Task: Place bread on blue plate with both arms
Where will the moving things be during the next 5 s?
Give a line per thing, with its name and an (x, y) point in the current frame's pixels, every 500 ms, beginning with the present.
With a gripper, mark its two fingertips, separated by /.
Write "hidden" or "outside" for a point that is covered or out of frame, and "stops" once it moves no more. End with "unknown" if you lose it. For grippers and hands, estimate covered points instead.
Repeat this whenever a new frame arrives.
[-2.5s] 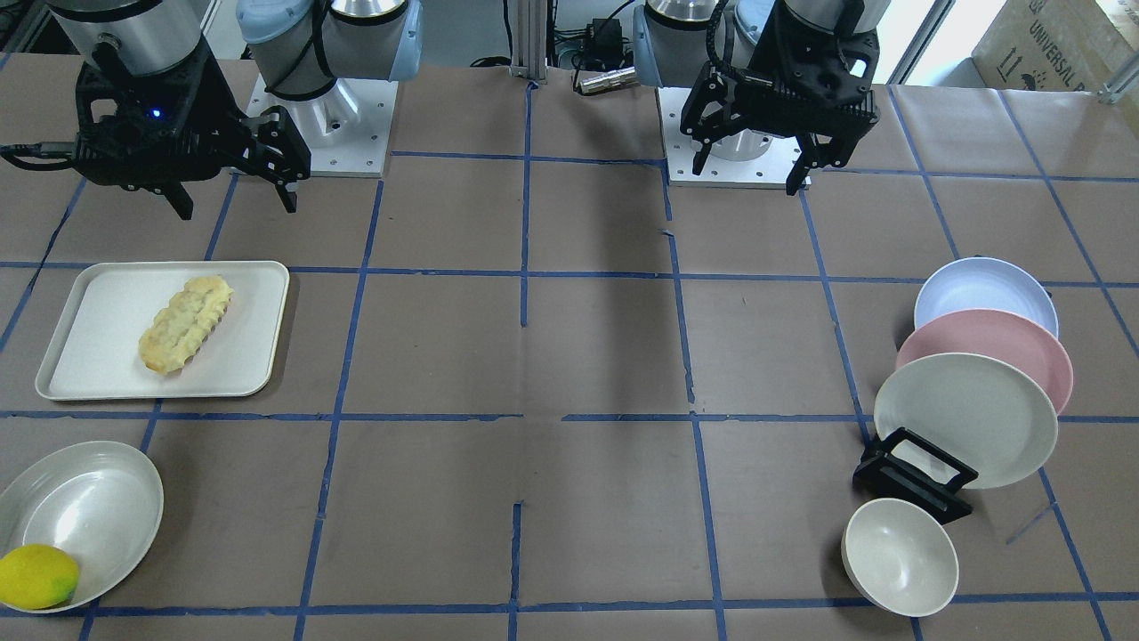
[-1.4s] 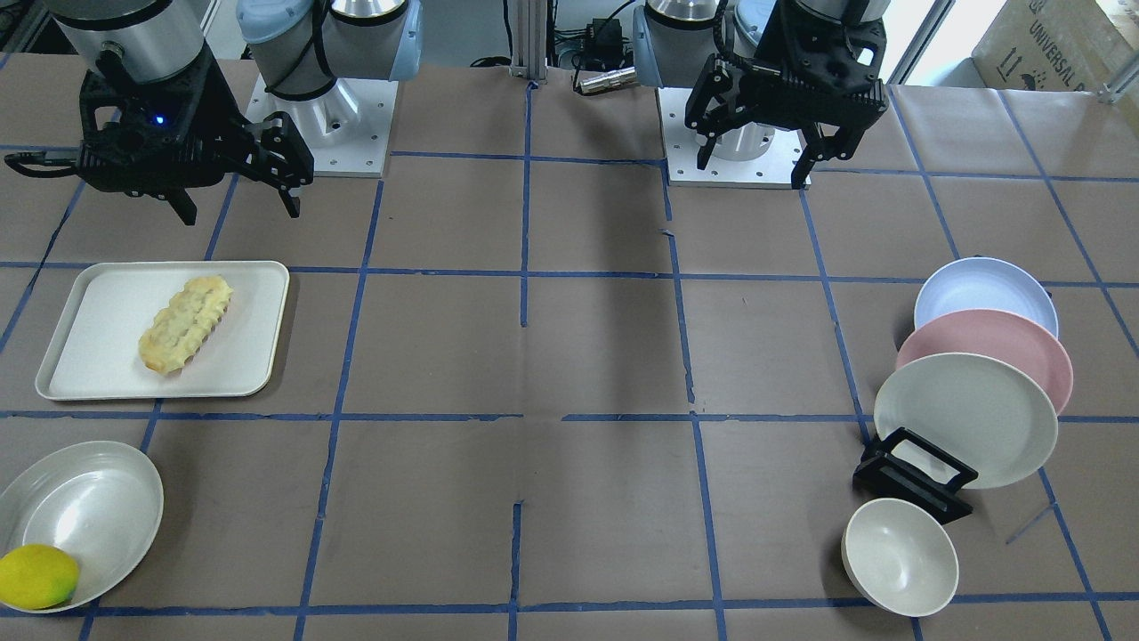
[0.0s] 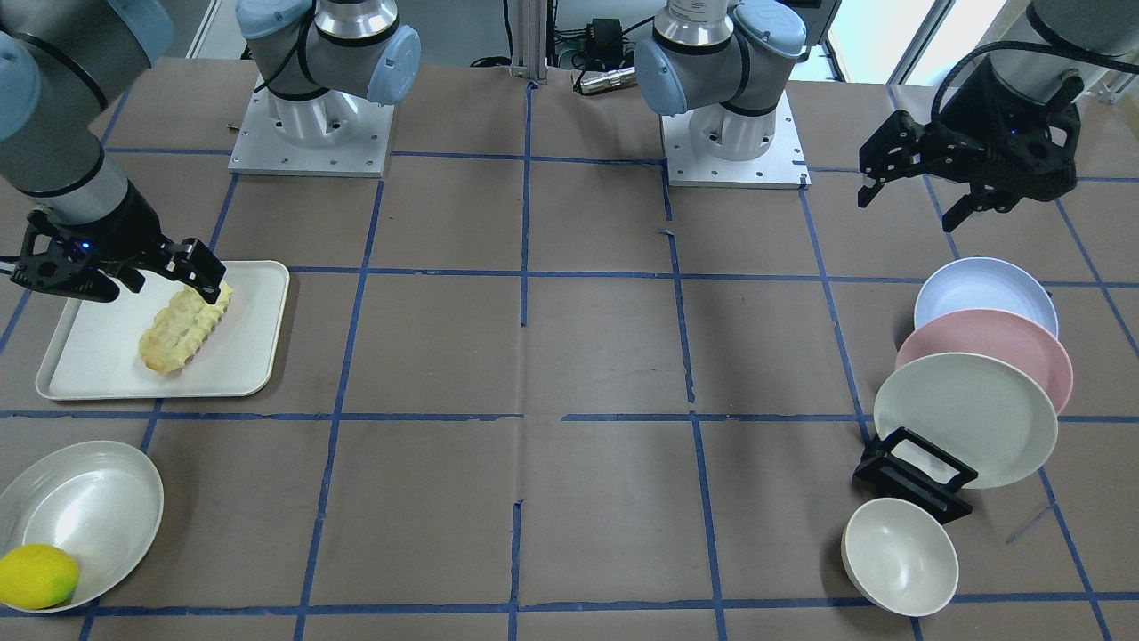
yellow bread: (185, 322) (185, 322) (185, 322) (185, 322) (185, 322) (185, 322) (187, 322) (183, 321) (179, 305) (176, 266) (173, 228)
blue plate: (986, 306) (986, 306) (986, 306) (986, 306) (986, 306) (986, 306) (986, 306) (986, 306) (986, 295) (988, 268) (989, 241)
robot's left gripper: (942, 227)/(865, 204) (1024, 248)/(959, 218) (1040, 277)/(989, 248) (1048, 326)/(1007, 298) (1088, 383)/(1050, 355) (1058, 392)/(1026, 365) (1034, 377)/(1006, 351) (1031, 362)/(1004, 337) (1022, 356)/(1002, 337) (1020, 347)/(1013, 340) (1037, 298)/(1034, 295)
robot's right gripper: (212, 298)/(142, 287) (197, 310)/(138, 293) (185, 318)/(130, 299) (206, 328)/(152, 309) (216, 338)/(162, 321) (219, 344)/(165, 328) (212, 341)/(173, 330) (195, 338)/(185, 335) (191, 336)/(181, 333) (184, 286)/(174, 284) (194, 235)/(182, 234)

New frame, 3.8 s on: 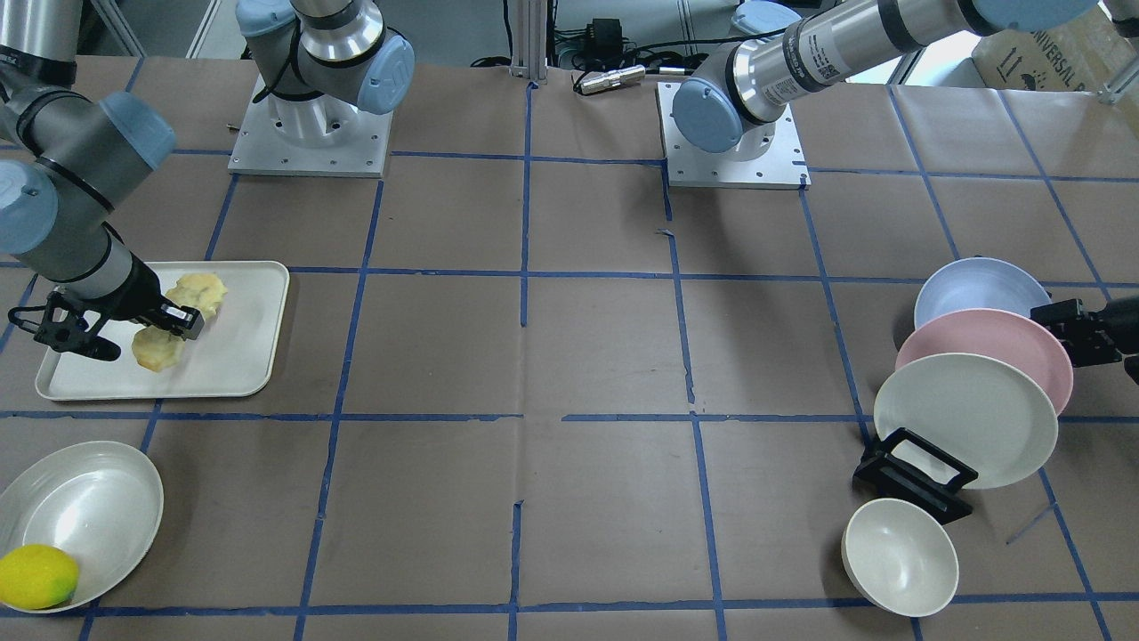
yellow bread: (180, 320) (177, 282) (174, 244) (171, 206) (205, 211) (240, 221) (271, 239) (304, 280) (340, 339) (369, 348) (398, 349)
blue plate: (986, 306) (987, 279) (988, 252) (989, 225) (937, 203) (861, 204) (718, 279) (621, 303) (563, 284) (566, 301) (579, 325)
robot's left gripper: (1027, 359)/(1002, 335) (1016, 350)/(1007, 342) (1031, 326)/(1026, 322) (1040, 255)/(1037, 251) (1022, 177)/(1019, 172) (918, 230)/(915, 226) (776, 315)/(771, 312) (640, 309)/(635, 307) (605, 295)/(600, 293) (611, 305)/(590, 295) (649, 317)/(604, 298)
robot's right gripper: (190, 337)/(181, 334) (190, 319)/(180, 316) (184, 245)/(172, 244) (191, 226)/(178, 226) (218, 225)/(203, 225) (272, 237)/(258, 238) (296, 253)/(282, 255) (321, 297)/(308, 299) (352, 357)/(340, 359) (357, 367)/(345, 369) (370, 367)/(358, 368)

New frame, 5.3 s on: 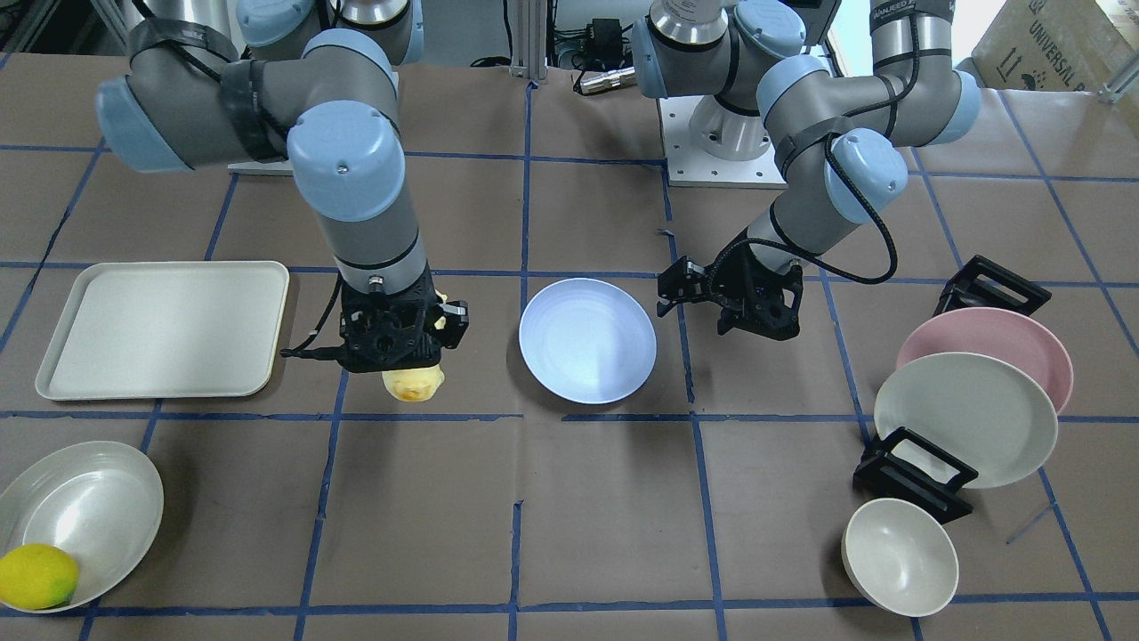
yellow bread: (416, 349) (474, 341) (517, 336) (533, 340) (549, 344) (560, 347) stops
robot's left gripper: (714, 328)/(659, 311) (800, 267)/(734, 253) (870, 163)/(791, 149) (881, 118)/(799, 101) (848, 110)/(766, 98) (785, 134)/(704, 118) (766, 161)/(688, 142) (778, 164)/(699, 145) (779, 162)/(700, 141) (779, 150)/(699, 129) (780, 153)/(700, 132)
robot's right gripper: (426, 359)/(414, 360) (493, 351)/(482, 351) (530, 340)/(520, 340) (566, 340)/(556, 341) (577, 343)/(566, 343) (603, 343)/(545, 343) (584, 352)/(519, 357) (413, 361)/(327, 366) (271, 223)/(177, 221) (285, 137)/(195, 138) (291, 127)/(204, 125)

